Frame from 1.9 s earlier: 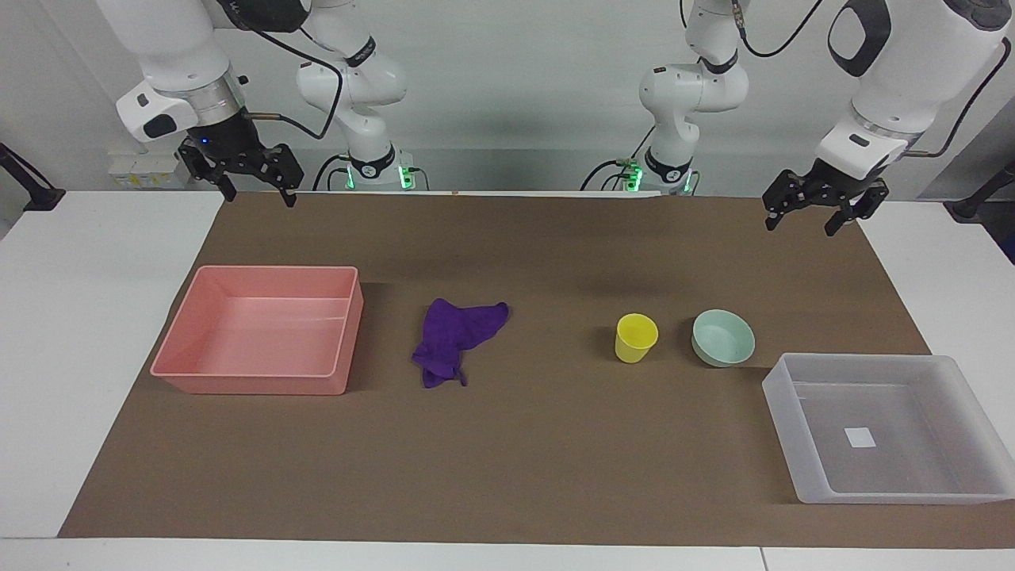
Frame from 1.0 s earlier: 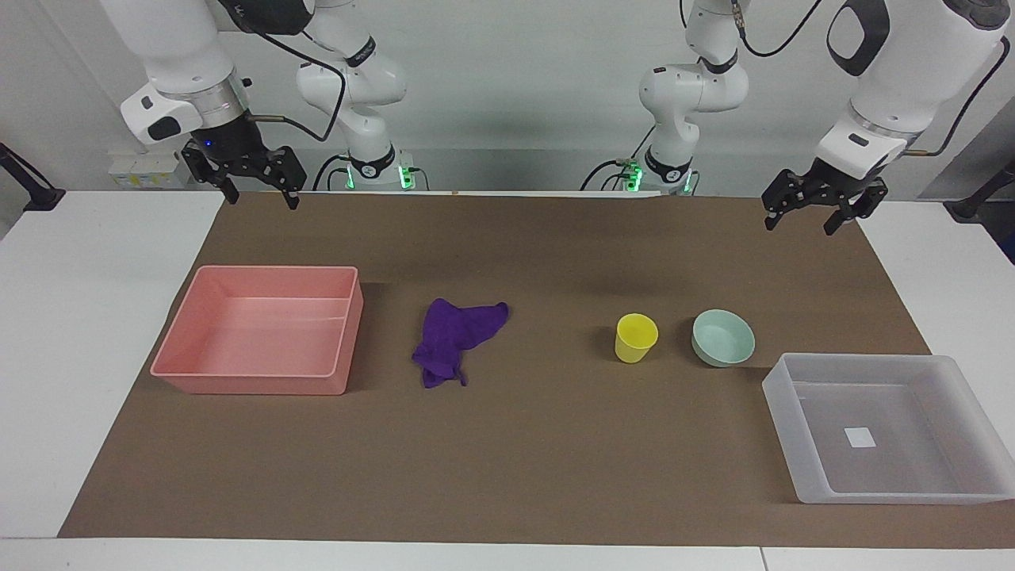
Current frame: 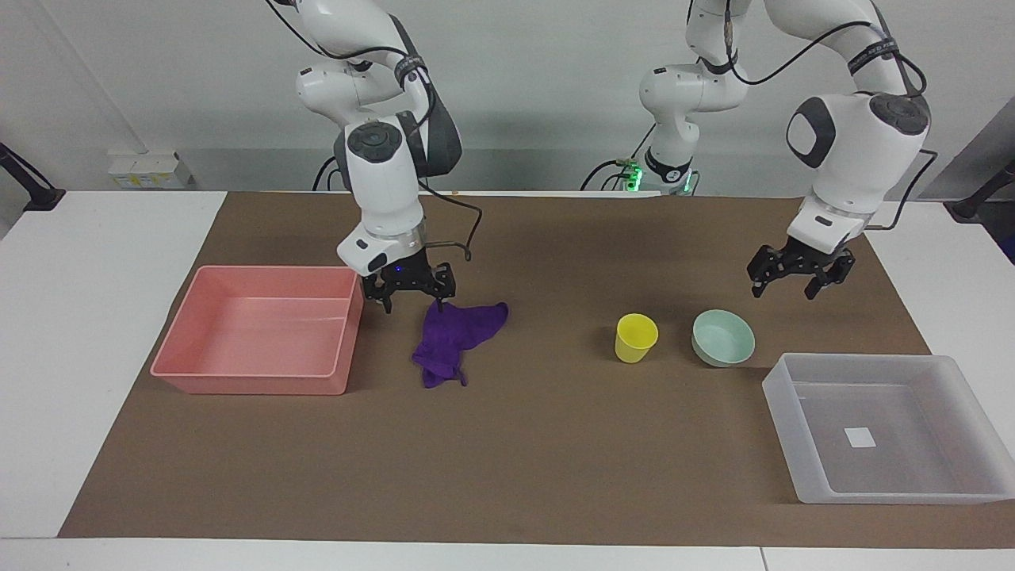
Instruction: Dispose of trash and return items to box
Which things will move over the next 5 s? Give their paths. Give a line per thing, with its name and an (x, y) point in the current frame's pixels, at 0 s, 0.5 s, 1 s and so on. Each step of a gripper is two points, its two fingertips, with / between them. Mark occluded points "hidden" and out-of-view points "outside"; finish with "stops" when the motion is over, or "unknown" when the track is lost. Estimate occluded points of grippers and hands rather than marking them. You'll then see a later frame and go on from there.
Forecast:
purple cloth: (455, 338) (455, 338) (455, 338) (454, 341) (426, 311) (327, 290) (279, 313) (288, 330) (301, 339) stops
mint green bowl: (723, 338) (723, 338) (723, 338) (720, 339) (758, 337) (839, 377) (885, 420) (879, 433) (866, 431) stops
robot's left gripper: (760, 294)/(809, 295) (737, 335)/(781, 336) (728, 348)/(761, 347) (744, 347)/(745, 347) (782, 338)/(784, 338) (872, 375)/(874, 375) (918, 425)/(919, 424) (904, 432)/(906, 432) (894, 426)/(910, 424) (874, 376)/(928, 374) (767, 317)/(819, 320)
robot's right gripper: (390, 309)/(439, 309) (413, 320)/(457, 316) (426, 332)/(467, 327) (444, 332)/(452, 331) (429, 296)/(435, 296) (331, 268)/(337, 268) (265, 302)/(271, 303) (285, 318)/(292, 319) (264, 317)/(302, 322) (270, 289)/(319, 292) (261, 243)/(314, 246)

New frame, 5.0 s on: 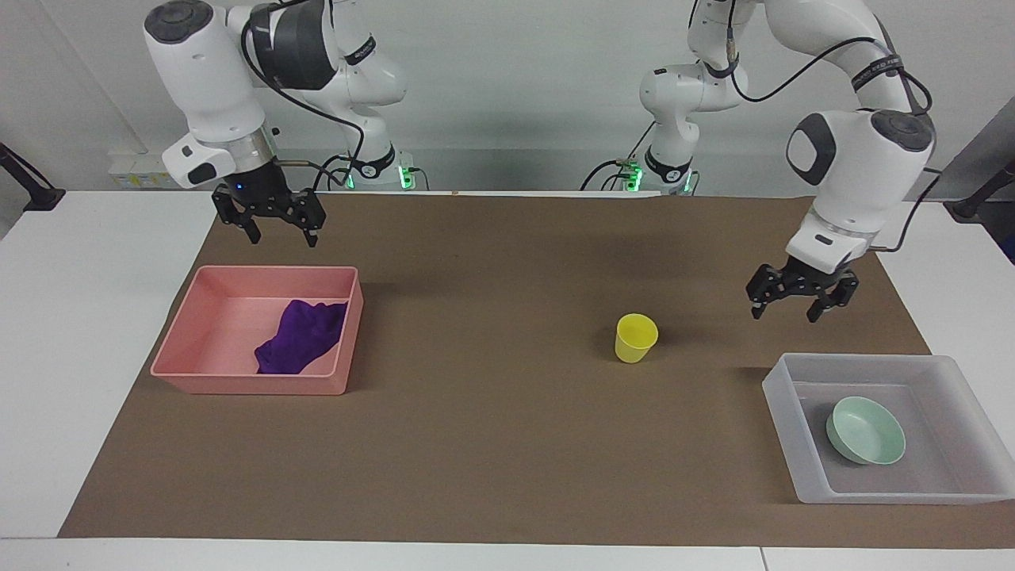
yellow cup: (636, 338) (636, 338) (636, 338) (659, 339) (723, 342) (824, 359) (877, 396) (883, 416) (866, 419) stops
robot's left gripper: (757, 317)/(809, 319) (657, 318)/(704, 322) (633, 335)/(669, 339) (652, 341)/(654, 342) (733, 338)/(734, 338) (852, 354)/(854, 354) (906, 388)/(908, 388) (902, 412)/(903, 412) (885, 415)/(888, 414) (880, 415)/(914, 409) (834, 359)/(891, 363)
robot's right gripper: (258, 238)/(311, 241) (226, 187)/(282, 192) (227, 193)/(283, 196) stops

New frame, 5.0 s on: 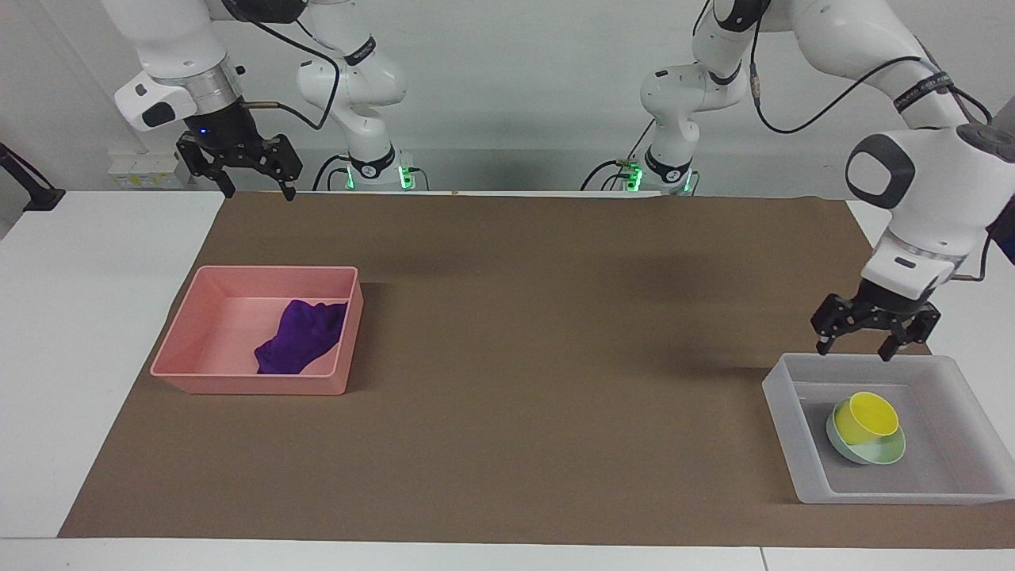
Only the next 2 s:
robot's left gripper: (827, 351)/(885, 356) (780, 269)/(840, 276) (773, 236)/(833, 242) (771, 223)/(829, 229) (774, 223)/(832, 227)

